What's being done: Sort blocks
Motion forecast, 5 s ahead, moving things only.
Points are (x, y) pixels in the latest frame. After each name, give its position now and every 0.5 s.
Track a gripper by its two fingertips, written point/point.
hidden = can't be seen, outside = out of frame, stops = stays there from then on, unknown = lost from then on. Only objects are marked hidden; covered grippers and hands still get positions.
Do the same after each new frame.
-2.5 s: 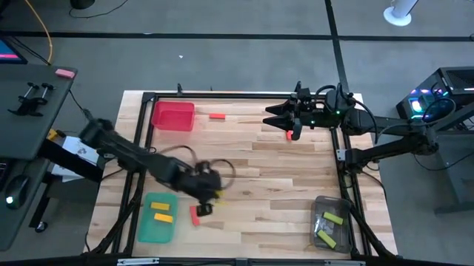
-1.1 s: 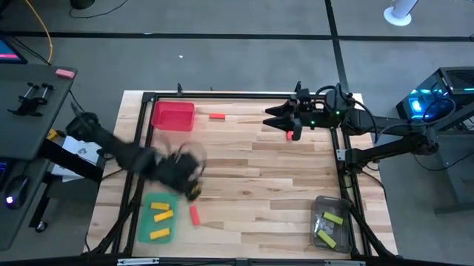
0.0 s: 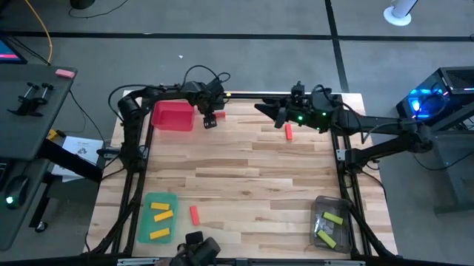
red block: (217, 116) (207, 131) (198, 146) (179, 183) (153, 216) (155, 220) (157, 223) stops
red block: (288, 132) (288, 132) (288, 132) (288, 132) hidden hidden hidden (288, 132) (287, 131) (279, 125) (271, 119)
robot's left gripper: (211, 112)/(213, 119) (215, 115)/(215, 118) (208, 120)/(209, 121) (175, 184)/(176, 186) (146, 217)/(146, 219) (147, 220)/(145, 230) (205, 187)/(203, 197) (232, 113)/(234, 118) (227, 89)/(227, 94) (224, 84)/(223, 90) (217, 84)/(214, 93)
robot's right gripper: (258, 103)/(262, 100) (253, 110)/(256, 106) (255, 109)/(257, 103) (262, 113)/(263, 106) (262, 133)/(261, 127) (263, 133)/(263, 127) (265, 123)/(266, 117) (295, 120)/(303, 118) (289, 131)/(296, 129) (286, 138)/(293, 136) (285, 133)/(285, 132)

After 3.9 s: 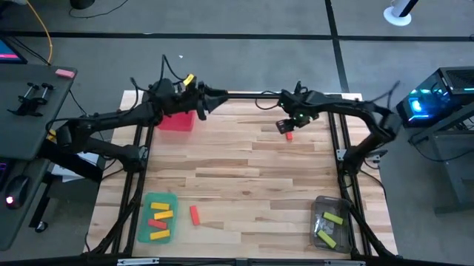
red block: (288, 132) (280, 126) (272, 120) (264, 114) (247, 136) (240, 140) (240, 141) (240, 143) (200, 153) (154, 219) (164, 223)
robot's left gripper: (227, 92)/(228, 97) (225, 87)/(224, 92) (218, 83)/(215, 90) (223, 95)/(223, 107) (235, 124)/(232, 135) (240, 131)/(236, 141) (241, 137)/(238, 144) (239, 140)/(239, 142) (202, 152)/(201, 154) (154, 212)/(155, 213) (153, 216)/(154, 221)
robot's right gripper: (289, 128)/(296, 126) (287, 137)/(294, 135) (288, 135)/(288, 135) (266, 121)/(266, 121) (252, 141)/(252, 141) (245, 144)/(245, 144) (244, 144)/(244, 144) (244, 142)/(244, 142) (246, 110)/(247, 105) (244, 103)/(246, 98) (244, 104)/(245, 99)

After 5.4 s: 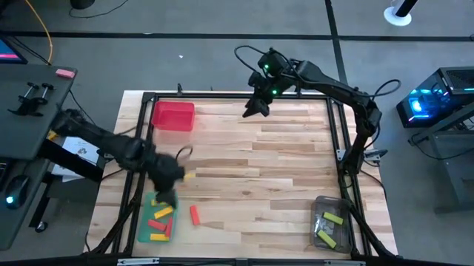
red block: (157, 225) (157, 225) (158, 226) (158, 226) hidden hidden hidden hidden (183, 117) hidden (184, 119)
robot's left gripper: (176, 203)/(176, 208) (158, 212)/(158, 216) (155, 214)/(151, 223) (160, 220)/(155, 230) (163, 220)/(159, 229) (152, 224)/(151, 227) (177, 129)/(178, 131) (178, 108)/(179, 110) (181, 102)/(185, 109) (186, 181)/(184, 191) (192, 207)/(183, 214)
robot's right gripper: (244, 112)/(245, 108) (247, 121)/(247, 117) (233, 141)/(235, 136) (234, 154)/(237, 148) (236, 154)/(239, 148) (237, 155)/(239, 148) (233, 147)/(236, 141) (220, 136)/(223, 131) (221, 138)/(224, 132) (233, 142)/(235, 135) (234, 142)/(236, 136)

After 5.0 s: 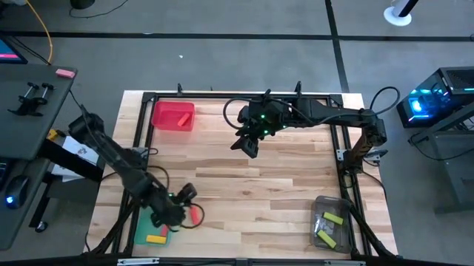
red block: (195, 215) hidden hidden hidden (169, 118) stops
robot's left gripper: (192, 207)/(183, 214) (202, 212)/(193, 218) (202, 217)/(193, 222) (206, 171)/(205, 172) (175, 104)/(177, 106) (176, 103)/(183, 112) (179, 179)/(180, 189) (154, 214)/(163, 221) (159, 220)/(167, 227) (152, 215)/(160, 221) (160, 217)/(168, 224)

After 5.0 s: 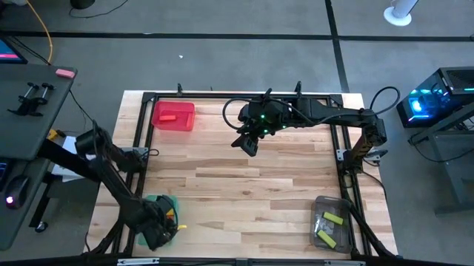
red block: (168, 223) hidden hidden hidden hidden (186, 112) (183, 117) hidden (181, 120) stops
robot's left gripper: (160, 217)/(168, 224) (157, 219)/(165, 226) (159, 220)/(165, 227) (159, 218)/(160, 220) (189, 150)/(190, 153) (185, 96)/(186, 98) (180, 99)/(187, 103) (207, 112)/(209, 117) (209, 145)/(206, 153) (177, 136)/(176, 136) (181, 140)/(181, 140)
robot's right gripper: (235, 140)/(237, 134) (235, 140)/(237, 134) (235, 140)/(237, 134) (235, 140)/(237, 133) (228, 137)/(229, 130) (244, 137)/(245, 130) (264, 147)/(265, 139) (285, 144)/(288, 137) (268, 174)/(271, 168) (272, 152)/(272, 152) (298, 184)/(298, 184)

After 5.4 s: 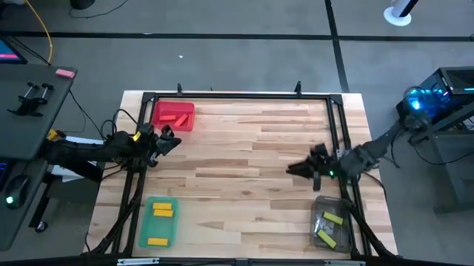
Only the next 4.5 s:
robot's left gripper: (182, 141)/(182, 141) (181, 141)/(181, 141) (181, 141)/(181, 141) (182, 142)/(182, 142) (183, 144)/(183, 144) (186, 154)/(186, 154) (186, 159)/(186, 159) stops
robot's right gripper: (288, 168)/(288, 168) (290, 159)/(290, 159) (293, 154)/(293, 154) (290, 159)/(290, 159) (293, 157)/(293, 157) (298, 149)/(298, 149) stops

